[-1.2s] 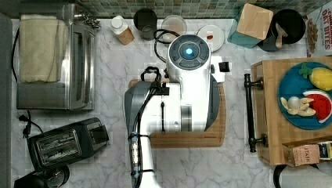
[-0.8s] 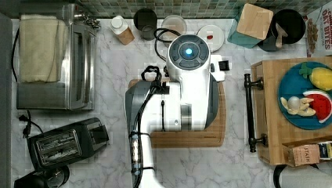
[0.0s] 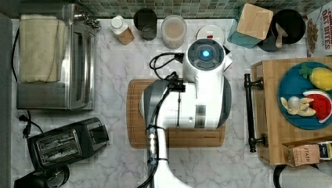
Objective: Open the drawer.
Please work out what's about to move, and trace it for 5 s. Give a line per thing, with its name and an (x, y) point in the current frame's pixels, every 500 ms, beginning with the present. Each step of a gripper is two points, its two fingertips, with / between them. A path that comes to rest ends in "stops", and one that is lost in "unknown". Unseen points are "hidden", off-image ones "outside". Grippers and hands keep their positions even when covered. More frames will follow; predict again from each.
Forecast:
wooden drawer with black handle: (288, 112) (288, 112) (288, 112) (288, 112) (288, 112) (288, 112) (287, 112) (286, 112) (278, 112) (260, 113) (242, 114)
gripper: (210, 91)/(184, 90) (240, 92)/(214, 93) (251, 99)/(226, 100) (262, 103)/(237, 104) (267, 111)/(242, 111) (262, 112)/(238, 112) (254, 115)/(232, 114) (253, 114)/(231, 113) (243, 111)/(221, 110) (216, 113)/(195, 109) (197, 114)/(176, 114)

